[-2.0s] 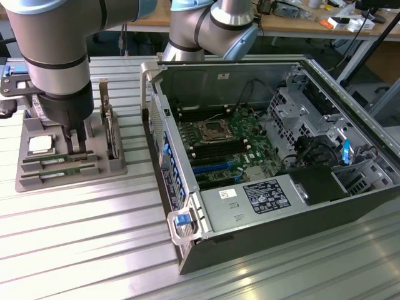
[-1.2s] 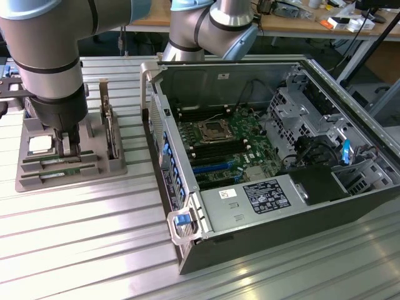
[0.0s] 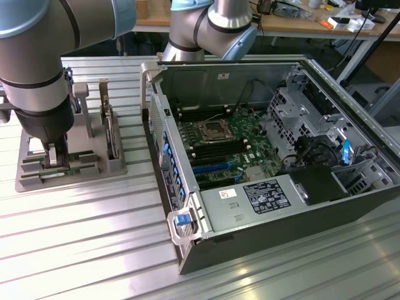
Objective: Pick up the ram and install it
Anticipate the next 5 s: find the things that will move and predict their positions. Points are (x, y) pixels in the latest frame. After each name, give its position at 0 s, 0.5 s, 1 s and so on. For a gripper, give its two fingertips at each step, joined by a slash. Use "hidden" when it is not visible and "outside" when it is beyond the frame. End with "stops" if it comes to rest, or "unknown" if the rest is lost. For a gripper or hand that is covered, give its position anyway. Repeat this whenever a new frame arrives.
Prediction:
green RAM stick: (58, 173) (58, 173) (58, 173) (58, 172) (57, 171) (57, 170) (56, 169) (56, 168) (56, 167) stops
gripper: (64, 162)/(64, 171) (64, 165)/(64, 174) (64, 166)/(64, 174) (64, 170)/(64, 170) (64, 168)/(64, 169) (63, 167)/(63, 168) (63, 166)/(63, 167) (62, 165)/(62, 166) (62, 164)/(62, 165) stops

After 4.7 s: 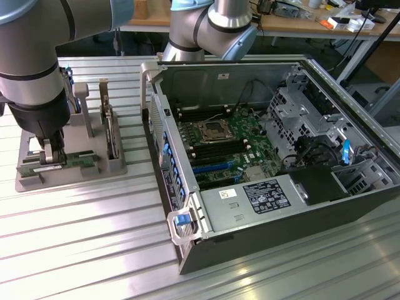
green RAM stick: (55, 165) (54, 164) (53, 162) (53, 161) (52, 159) (51, 157) (50, 154) (49, 152) (47, 150) (46, 147) (44, 143)
gripper: (61, 162)/(61, 163) (61, 161)/(61, 162) (60, 159)/(60, 160) (59, 157)/(59, 158) (58, 155)/(58, 156) (57, 153)/(57, 154) (57, 151)/(57, 152) (55, 149)/(55, 149) (54, 146)/(54, 147) (53, 144)/(53, 144) (52, 140)/(52, 141)

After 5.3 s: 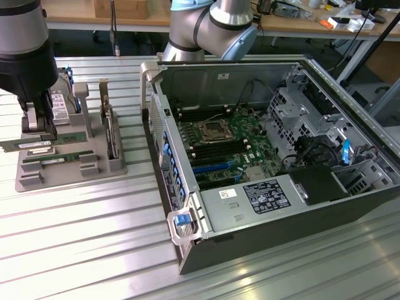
green RAM stick: (42, 141) (40, 137) (37, 133) (35, 129) (33, 125) (31, 121) (29, 117) (27, 113) (25, 108) (23, 102) (20, 97)
gripper: (51, 138)/(51, 138) (49, 134)/(49, 135) (47, 129)/(47, 130) (45, 124)/(45, 125) (43, 120)/(43, 121) (42, 116)/(42, 117) (40, 112)/(40, 113) (38, 107)/(38, 107) (35, 101)/(35, 102) (33, 96)/(33, 97) (30, 88)/(30, 89)

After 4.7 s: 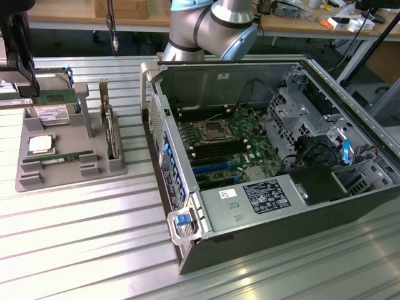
green RAM stick: (22, 100) (19, 94) (16, 83) (12, 74) (9, 66) (6, 59) (3, 52) (2, 49) (5, 51) (11, 55) (31, 57)
gripper: (32, 93)/(32, 94) (29, 86)/(29, 87) (26, 78)/(26, 79) (21, 66)/(21, 67) (17, 58)/(17, 59) (14, 50)/(14, 51) (11, 43)/(11, 44) (10, 41)/(10, 42) (12, 42)/(11, 43) (24, 49)/(24, 50) (46, 52)/(46, 52)

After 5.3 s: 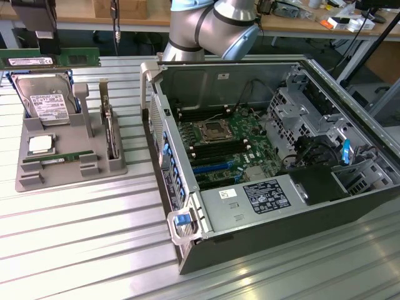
green RAM stick: (43, 59) (57, 60) (70, 60) (82, 60) (94, 60) (102, 60) (112, 59) (123, 59) (134, 59) (146, 59) (157, 59)
gripper: (56, 52)/(56, 53) (68, 53)/(68, 54) (81, 54)/(81, 55) (93, 54)/(93, 55) (105, 54)/(105, 55) (114, 54)/(114, 54) (125, 54)/(125, 54) (133, 54)/(134, 54) (144, 53)/(144, 54) (156, 53)/(157, 54) (166, 53)/(166, 54)

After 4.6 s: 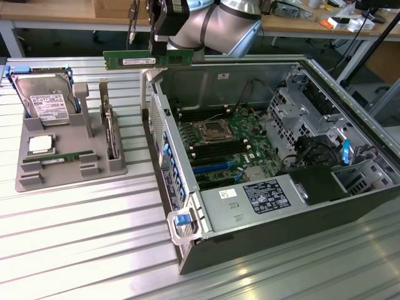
green RAM stick: (149, 59) (159, 59) (169, 58) (180, 58) (190, 58) (199, 58) (207, 59) (213, 59) (219, 59) (221, 60) (224, 61)
gripper: (158, 53)/(158, 54) (167, 53)/(168, 54) (177, 53)/(177, 54) (184, 53)/(185, 54) (195, 53)/(196, 54) (208, 53)/(209, 54) (215, 53)/(216, 54) (223, 54)/(223, 54) (228, 54)/(228, 55) (231, 55)/(231, 56) (232, 56)/(232, 56)

